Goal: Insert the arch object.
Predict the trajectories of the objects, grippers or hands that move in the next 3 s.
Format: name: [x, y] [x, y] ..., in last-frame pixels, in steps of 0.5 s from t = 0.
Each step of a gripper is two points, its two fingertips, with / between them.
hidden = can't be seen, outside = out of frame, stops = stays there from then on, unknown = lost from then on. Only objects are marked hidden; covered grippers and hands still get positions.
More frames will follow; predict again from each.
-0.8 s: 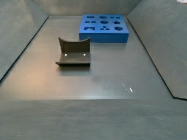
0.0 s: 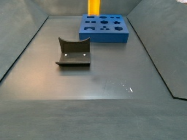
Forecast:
yellow arch peg: [94, 4] [93, 11] [91, 17] [91, 17] [91, 17] [89, 21] [90, 26]
robot gripper: outside [86, 9]/[100, 9] [84, 15]/[97, 15] [84, 15]/[97, 15] [84, 15]/[98, 15] [83, 19]/[95, 19] [84, 25]/[97, 25]

